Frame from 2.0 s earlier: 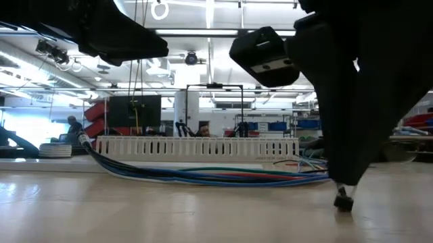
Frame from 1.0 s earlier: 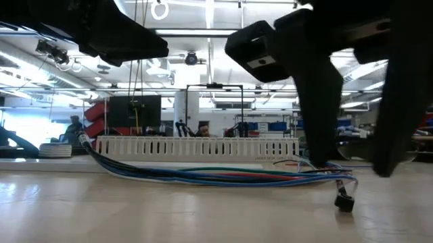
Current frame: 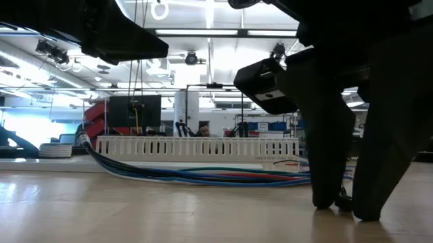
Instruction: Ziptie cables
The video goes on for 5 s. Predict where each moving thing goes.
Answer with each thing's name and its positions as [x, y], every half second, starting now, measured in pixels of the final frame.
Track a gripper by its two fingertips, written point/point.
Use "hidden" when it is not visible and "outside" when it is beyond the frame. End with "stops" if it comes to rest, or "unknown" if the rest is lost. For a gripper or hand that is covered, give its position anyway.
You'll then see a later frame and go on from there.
black zip tie: [342, 194] [347, 193] [352, 192] [355, 191] stops
robot's left gripper: [168, 53]/[168, 48] [168, 52]/[168, 47] [168, 52]/[168, 47] [168, 52]/[168, 46] [168, 52]/[168, 45] [180, 41]/[177, 14] [321, 113]/[358, 91] [316, 131]/[361, 118] [322, 154]/[378, 128] [315, 189]/[369, 184] [329, 184]/[386, 185]
robot's right gripper: [375, 241]/[342, 230] [309, 146]/[308, 146] [300, 91]/[298, 91] [340, 104]/[339, 103] [355, 100]/[355, 100] [348, 84]/[347, 87] [338, 83]/[336, 86] [358, 79]/[356, 81] [366, 76]/[363, 78] [363, 72]/[360, 75] [360, 73]/[357, 75]

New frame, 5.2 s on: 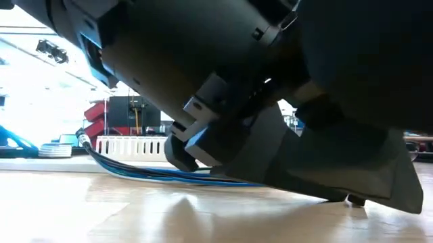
black zip tie: [355, 191] hidden hidden [354, 175] [354, 180] [353, 186] stops
robot's left gripper: [347, 210]/[416, 222] [328, 217]/[379, 238] [347, 233]/[349, 234] [336, 88]/[336, 88] [399, 41]/[399, 41] outside outside outside outside [362, 100]/[409, 79] [320, 120]/[354, 108]
robot's right gripper: [359, 73]/[357, 75] [363, 71]/[360, 74] [363, 71]/[360, 74] [369, 48]/[366, 51] [375, 42]/[371, 46] [393, 37]/[388, 40] [399, 42]/[394, 45] [406, 41]/[400, 44] [404, 42]/[399, 45] [405, 45]/[399, 48] [404, 47]/[399, 50]

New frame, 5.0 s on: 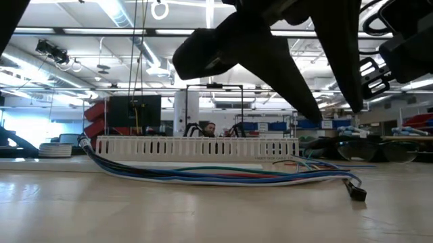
black zip tie: [353, 189] [353, 189] [358, 190] [363, 190] [367, 191] hidden [345, 186] [347, 186] hidden hidden hidden
robot's left gripper: [320, 120]/[354, 108] [320, 181]/[369, 172] [329, 174]/[376, 165] [348, 211]/[401, 210] [355, 207]/[390, 210] [348, 206]/[375, 210] [331, 207]/[334, 208] [333, 202]/[333, 202] [326, 187]/[346, 203] [345, 181]/[363, 199] [350, 186]/[363, 201]

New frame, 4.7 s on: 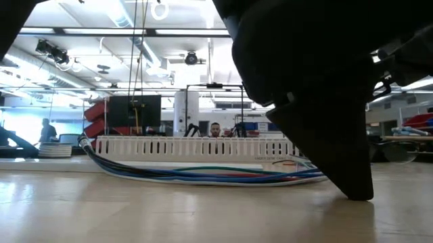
black zip tie: hidden hidden hidden hidden [350, 186] [316, 190] [282, 193] stops
robot's left gripper: [347, 183]/[363, 199] [353, 189]/[362, 199] [353, 190]/[359, 196] [355, 189]/[356, 190] [356, 189]/[356, 189] [307, 196]/[307, 196] [261, 144]/[261, 144] [272, 92]/[272, 92] [239, 105]/[262, 100] [199, 58]/[221, 50] [113, 136]/[136, 128]
robot's right gripper: [400, 53]/[395, 56] [401, 54]/[395, 57] [401, 54]/[395, 57] [401, 54]/[395, 57] [401, 55]/[395, 58] [401, 55]/[396, 58] [401, 54]/[396, 57] [401, 54]/[396, 57] [403, 66]/[398, 68] [385, 78]/[380, 80] [332, 131]/[331, 131]

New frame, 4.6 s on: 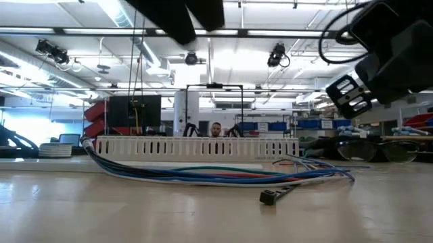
black zip tie: [279, 193] [279, 193] [279, 193] [279, 193] hidden hidden hidden hidden hidden [303, 194] [284, 191]
robot's left gripper: [189, 35]/[211, 22] [120, 167]/[141, 165] [162, 197]/[170, 205] [236, 233]/[238, 235] outside outside outside outside [282, 237]/[282, 237] [269, 202]/[269, 202] [231, 143]/[232, 143]
robot's right gripper: [383, 79]/[378, 82] [317, 140]/[317, 140] [294, 163]/[294, 163] [310, 175]/[310, 175] [314, 177]/[313, 177] [325, 186]/[325, 186] [322, 185]/[322, 185] [322, 187]/[322, 187] [322, 187]/[322, 187] [316, 184]/[316, 184] [320, 173]/[320, 173]

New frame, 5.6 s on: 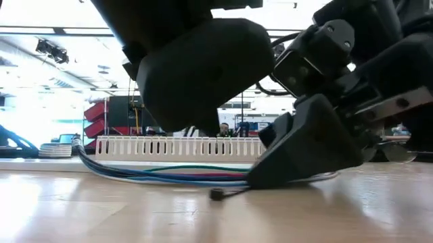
black zip tie: [231, 192] [218, 177] stops
bundle of multicoloured cables: [206, 173] [194, 169] stops
robot's left gripper: [214, 129]/[214, 129] [187, 66]/[187, 66] [166, 55]/[166, 55] [219, 5]/[219, 5] [183, 38]/[183, 38] outside [125, 20]/[125, 20] [171, 49]/[171, 49] [172, 92]/[172, 92] [165, 105]/[165, 105] [115, 155]/[115, 155]
robot's right gripper: [261, 219]/[261, 219] [232, 189]/[232, 189] [250, 80]/[250, 80] [362, 16]/[362, 16] [428, 34]/[428, 34] [421, 2]/[421, 2] outside [380, 26]/[380, 26] [336, 66]/[336, 67] [289, 87]/[288, 89] [226, 116]/[226, 116]

